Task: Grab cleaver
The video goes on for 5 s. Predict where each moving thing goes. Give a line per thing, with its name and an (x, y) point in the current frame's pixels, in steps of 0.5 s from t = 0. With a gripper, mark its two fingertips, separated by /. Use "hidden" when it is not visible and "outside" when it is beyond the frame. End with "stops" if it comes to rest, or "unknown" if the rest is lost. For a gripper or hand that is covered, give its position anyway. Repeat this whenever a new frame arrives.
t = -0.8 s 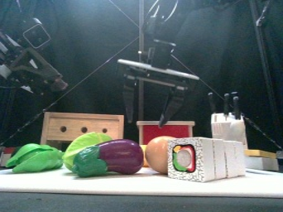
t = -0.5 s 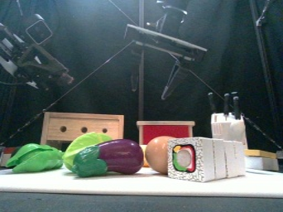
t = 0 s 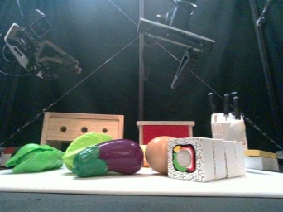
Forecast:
black-handled toy cleaver: (215, 120) (215, 120) (215, 120) (215, 120) (215, 120) (215, 120) (216, 120) (217, 120) (218, 120) (218, 114) (216, 109)
left gripper: (81, 70)/(72, 75) (77, 77)/(68, 81) (76, 78)/(67, 82) (76, 79)/(67, 82) (75, 80)/(66, 83) (75, 80)/(66, 84) (74, 81)/(66, 85) stops
right gripper: (146, 81)/(172, 88) (155, 68)/(180, 73) (172, 79)/(194, 80) (189, 90)/(209, 87) (199, 99)/(219, 94) (203, 104)/(219, 100) (209, 107)/(219, 104) (212, 106)/(220, 105) (215, 106)/(221, 105) (214, 101)/(219, 100) (212, 96)/(217, 95)

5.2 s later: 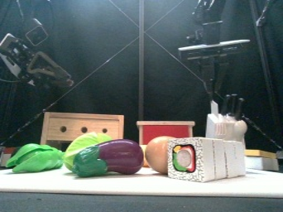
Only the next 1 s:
black-handled toy cleaver: (214, 108) (214, 99) (214, 89)
right gripper: (210, 94)/(215, 93) (210, 85)/(215, 85) (210, 75)/(216, 75)

